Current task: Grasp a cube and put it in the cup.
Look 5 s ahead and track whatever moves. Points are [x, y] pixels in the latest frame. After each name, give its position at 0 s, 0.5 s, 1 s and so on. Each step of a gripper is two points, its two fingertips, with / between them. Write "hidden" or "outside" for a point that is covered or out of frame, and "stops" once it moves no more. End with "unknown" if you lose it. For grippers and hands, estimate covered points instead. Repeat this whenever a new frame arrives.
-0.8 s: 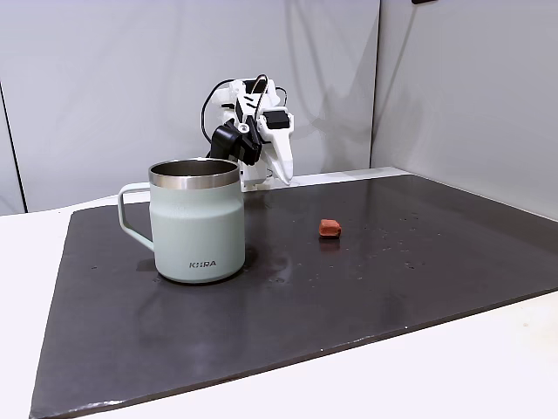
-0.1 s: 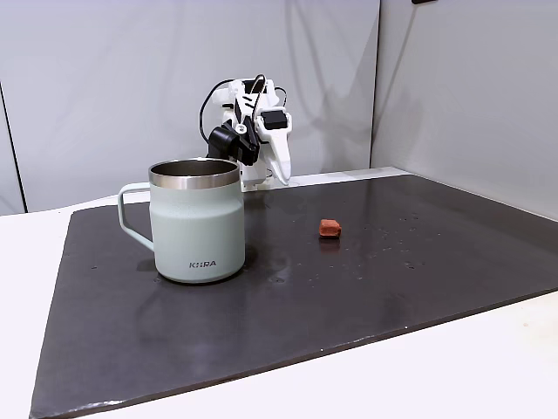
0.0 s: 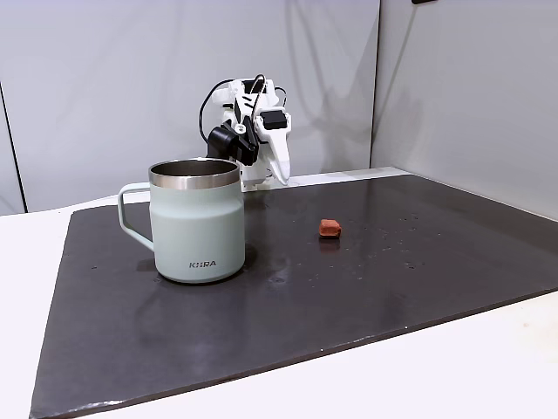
small red cube: [330, 229] [330, 229] [330, 229] [330, 229] [330, 229] [330, 229] [330, 229] [330, 229] [330, 229] [330, 229] [332, 217]
white robot gripper: [286, 184]/[283, 182] [310, 153]/[306, 152] [332, 133]/[327, 133] [341, 157]/[337, 158] [335, 177]/[332, 176] [329, 191]/[326, 188] [331, 204]/[329, 199] [325, 228]/[323, 216] [331, 239]/[326, 224] [332, 243]/[326, 229] [331, 226]/[328, 219]

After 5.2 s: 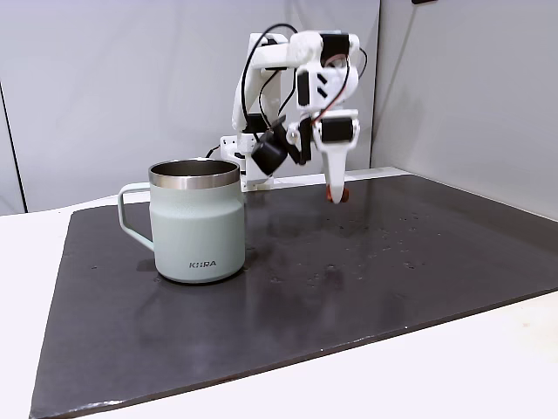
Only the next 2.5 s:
small red cube: [337, 194] [340, 116] [261, 87] [221, 118] hidden hidden
white robot gripper: [337, 203]/[334, 197] [340, 120]/[336, 121] [255, 90]/[262, 94] [214, 122]/[225, 125] [191, 138]/[206, 142] [178, 142]/[200, 151]

